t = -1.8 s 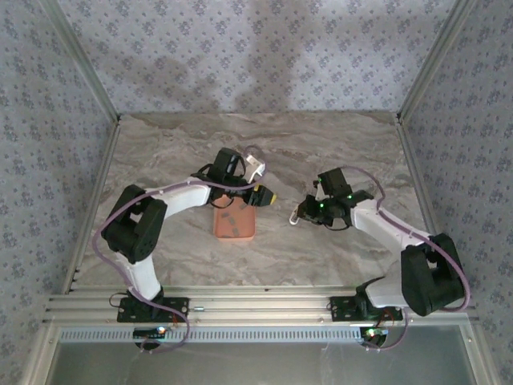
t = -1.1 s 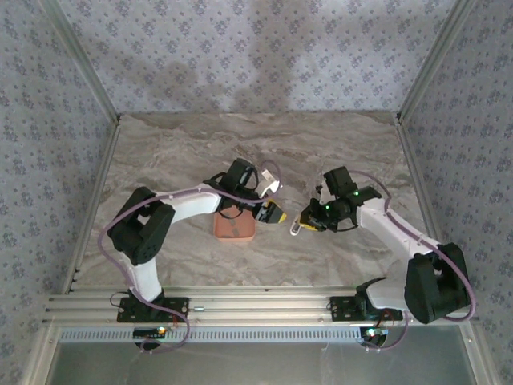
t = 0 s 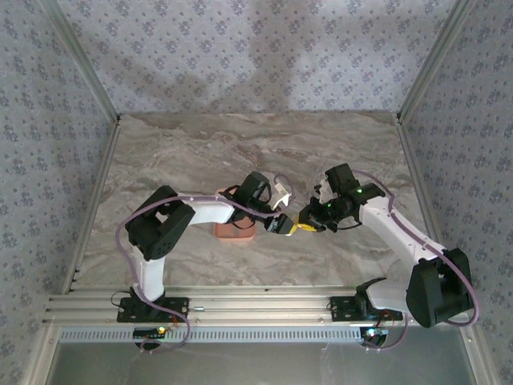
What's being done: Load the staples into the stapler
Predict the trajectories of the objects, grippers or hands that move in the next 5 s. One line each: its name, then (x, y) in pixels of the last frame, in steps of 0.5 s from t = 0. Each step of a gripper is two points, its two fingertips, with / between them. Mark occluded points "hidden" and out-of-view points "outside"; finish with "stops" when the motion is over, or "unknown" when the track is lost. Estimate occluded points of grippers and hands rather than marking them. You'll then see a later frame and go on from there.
robot's left gripper: (291, 224)/(296, 229) (292, 227)/(294, 230) (292, 230)/(294, 232) (295, 226)/(297, 227) (295, 227)/(297, 228) (292, 224)/(297, 227) (267, 213)/(274, 216) (247, 206)/(256, 208) (240, 209)/(249, 211) stops
robot's right gripper: (299, 224)/(301, 225) (300, 218)/(304, 221) (304, 191)/(314, 198) (297, 207)/(310, 211) (298, 211)/(302, 212) (298, 211)/(304, 212) (292, 220)/(297, 220) (285, 217)/(298, 216) (287, 224)/(294, 223) (284, 236)/(291, 236) (286, 239)/(292, 239)

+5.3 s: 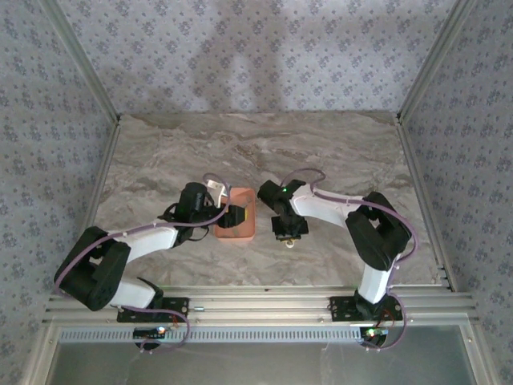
robot's right gripper: (288, 239)/(291, 239) (286, 233)/(291, 232) (284, 239)/(292, 239) (288, 239)/(294, 238) (292, 235)/(294, 235) (288, 235)/(290, 234) (287, 234)/(288, 234) (317, 238)/(319, 237) (324, 244)/(326, 244) (319, 246)/(322, 245) (304, 244)/(310, 243)

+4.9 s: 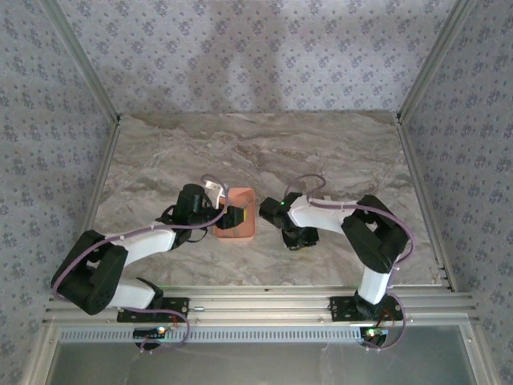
robot's right gripper: (305, 245)/(310, 243) (306, 238)/(315, 238) (307, 242)/(315, 243) (311, 242)/(314, 243) (298, 227)/(300, 227) (289, 233)/(292, 233) stops

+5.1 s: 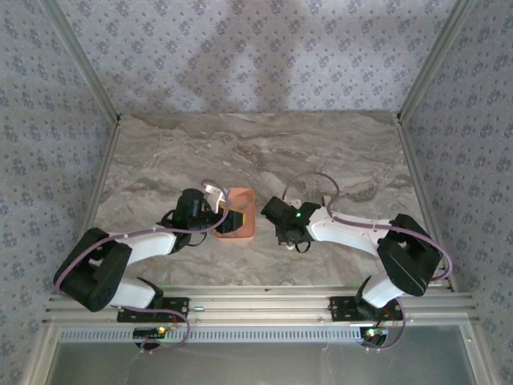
robot's left gripper: (236, 213)/(245, 216) (236, 213)/(245, 216) (236, 213)/(245, 216) (236, 213)/(245, 216) (236, 212)/(245, 216) (235, 212)/(245, 216) (235, 213)/(245, 216) (246, 203)/(255, 207) (285, 206)/(292, 211) (294, 218)/(301, 223) (294, 232)/(299, 237)
robot's right gripper: (290, 234)/(292, 234) (289, 235)/(291, 234) (288, 236)/(290, 235) (288, 236)/(291, 235) (289, 236)/(291, 235) (289, 237)/(291, 237) (287, 234)/(294, 233) (296, 236)/(303, 236) (306, 240)/(311, 243) stops

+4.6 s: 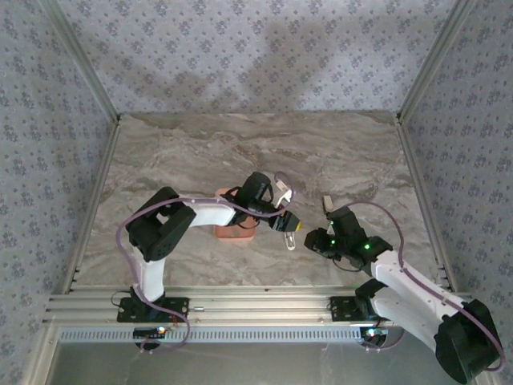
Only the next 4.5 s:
pink and white stapler: (289, 233) (289, 238) (289, 240) (289, 240) (289, 240) (287, 234) (283, 219) (281, 214) stops
robot's left gripper: (296, 221)/(302, 226) (292, 230)/(297, 235) (278, 219)/(284, 225) (276, 218)/(282, 223) (263, 206)/(272, 211) (239, 200)/(250, 204) (201, 189)/(216, 189) (160, 179)/(182, 176) (141, 196)/(167, 191) (139, 190)/(166, 185)
robot's right gripper: (306, 242)/(311, 244) (303, 238)/(310, 242) (291, 231)/(297, 234) (291, 239)/(294, 241) (290, 230)/(302, 232) (289, 240)/(295, 239) (282, 216)/(288, 216) (293, 188)/(319, 185) (345, 189)/(374, 192) (346, 187)/(373, 191)

